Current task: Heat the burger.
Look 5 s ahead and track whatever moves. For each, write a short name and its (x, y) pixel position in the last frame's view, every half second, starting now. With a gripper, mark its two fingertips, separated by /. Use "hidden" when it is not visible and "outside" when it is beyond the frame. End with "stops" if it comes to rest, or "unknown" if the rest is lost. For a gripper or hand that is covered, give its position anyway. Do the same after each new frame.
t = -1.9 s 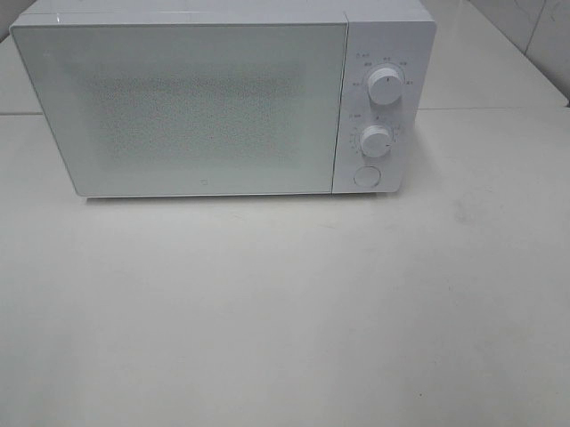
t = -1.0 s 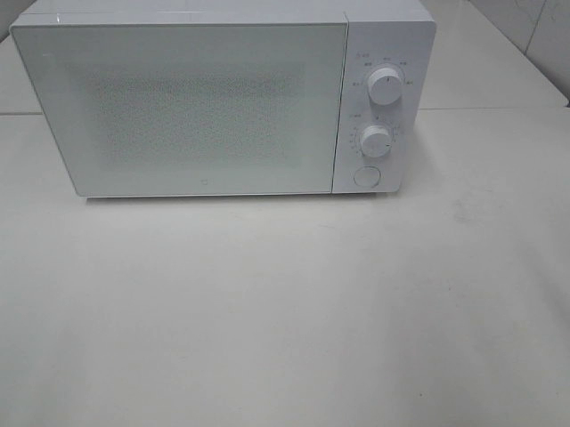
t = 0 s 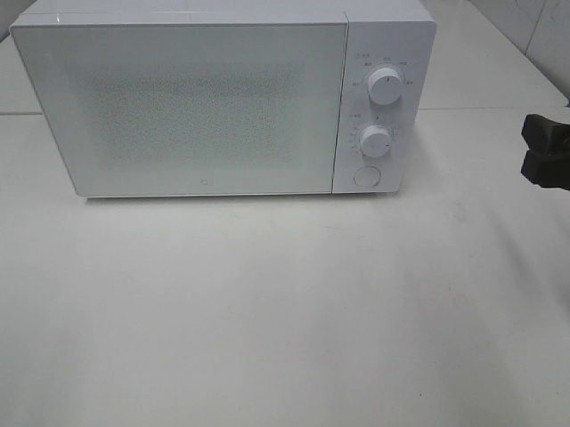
right gripper: (526, 123)/(532, 117) (460, 162)/(466, 157) (393, 171)/(399, 167) (346, 171)/(352, 168) (372, 170)/(378, 172) (368, 189)/(370, 196) (373, 185)/(374, 192) (376, 182)/(377, 188) (366, 176)/(367, 182) stops

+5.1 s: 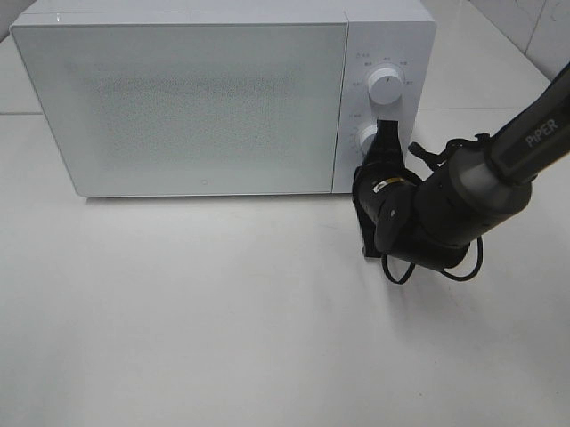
white microwave door: (191, 110) (191, 113) (153, 165) (87, 205) (67, 216) (59, 221) stops
right gripper: (364, 172)/(365, 178) (363, 170)/(364, 176) (362, 173)/(362, 179) (362, 173)/(362, 179) (360, 167)/(361, 174) (351, 181)/(353, 187) (357, 214)/(362, 220) (378, 251)/(386, 257) (383, 240)/(394, 224) (372, 214)/(385, 187) (365, 204)/(377, 171)

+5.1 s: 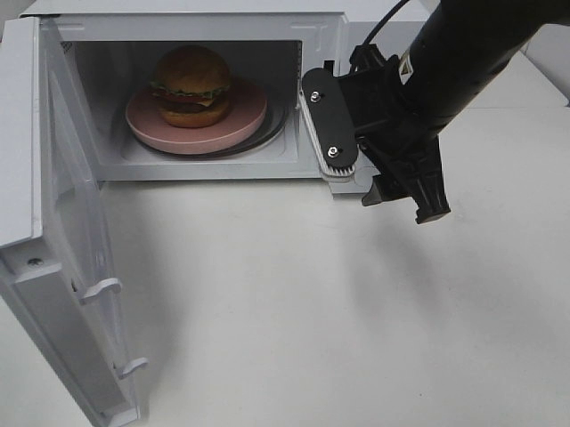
pink plate: (196, 115) (196, 115) (196, 115) (196, 115) (196, 115) (196, 115) (198, 116) (207, 121) (216, 136) (222, 154) (238, 165)
burger: (191, 87) (191, 87) (191, 87) (191, 87) (191, 87) (191, 87) (193, 88) (204, 93) (214, 104) (219, 118) (236, 126)
right gripper: (364, 203)/(376, 169) (305, 185)/(313, 149) (267, 179)/(272, 142) (235, 172)/(239, 136) (219, 166)/(223, 131) (224, 162)/(226, 134) (221, 159)/(222, 143) (222, 161)/(222, 149) (232, 173)/(231, 163) (249, 192)/(248, 182) (274, 205)/(273, 194)

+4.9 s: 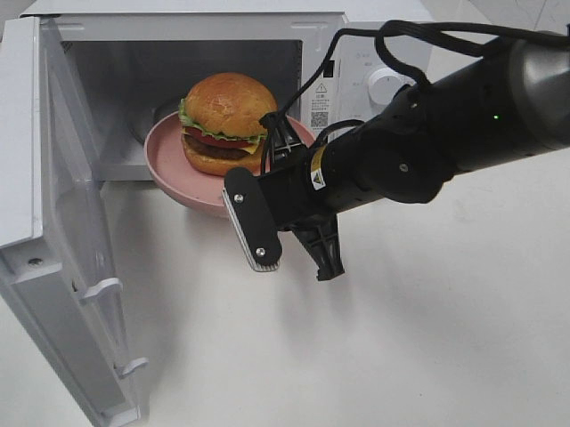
pink plate: (232, 163) (265, 172) (298, 181) (362, 202) (465, 205) (567, 197) (568, 191) hidden hidden hidden (568, 298)
burger: (229, 125) (266, 130) (303, 136) (365, 152) (474, 156) (568, 163) hidden hidden hidden hidden hidden
right gripper: (267, 201)/(266, 190) (303, 220)/(302, 210) (338, 239)/(337, 229) (407, 271)/(404, 261) (513, 277)/(510, 266) (568, 270)/(568, 260) (568, 257)/(568, 247) (568, 274)/(568, 265) (568, 293)/(568, 283) (568, 306)/(568, 296) (558, 335)/(568, 286)

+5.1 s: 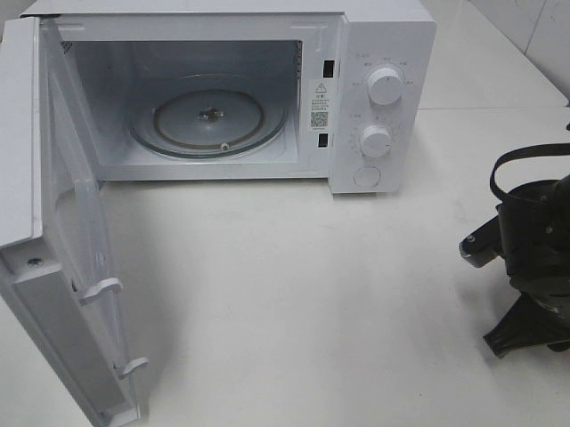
right gripper: (554, 342)/(568, 280) (560, 317)/(568, 254) (529, 267)/(568, 222) (550, 320)/(568, 276) outside outside outside outside outside outside outside

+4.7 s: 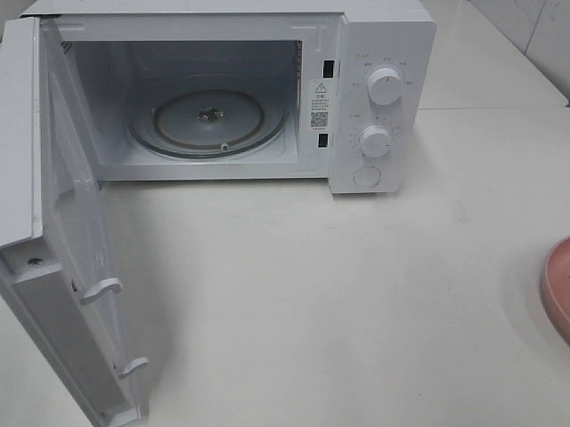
white microwave door: (59, 221) (59, 221) (59, 221) (59, 221) (59, 221) (67, 217) (115, 193) (173, 148) (183, 129) (191, 114) (191, 111)
left gripper: outside outside outside outside outside outside (70, 159)/(76, 172) (151, 126)/(156, 137) (212, 99)/(218, 107) (267, 78)/(273, 83) (284, 78)/(290, 82)

